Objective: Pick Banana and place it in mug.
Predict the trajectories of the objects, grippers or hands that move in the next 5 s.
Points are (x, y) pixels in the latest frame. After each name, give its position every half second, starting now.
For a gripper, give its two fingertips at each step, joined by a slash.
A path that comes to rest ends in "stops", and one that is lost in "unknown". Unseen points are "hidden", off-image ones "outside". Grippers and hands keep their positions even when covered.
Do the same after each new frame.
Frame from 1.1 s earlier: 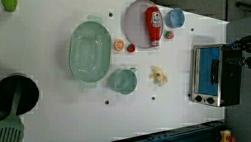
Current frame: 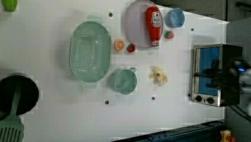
yellow peeled toy banana: (159, 76) (159, 76) (159, 76) (159, 76) (165, 76) (168, 78) (166, 82) (164, 85) (144, 83) (132, 80) (128, 81)
black robot gripper: (194, 75)/(206, 85) (169, 81)/(176, 81) (160, 78)/(165, 78) (157, 78)/(159, 78) (163, 79)/(165, 79) (166, 82)/(168, 81) (163, 86)/(166, 85) (161, 90)/(163, 89) (141, 88)/(143, 86) (128, 86)/(131, 84) (131, 80)/(138, 83)

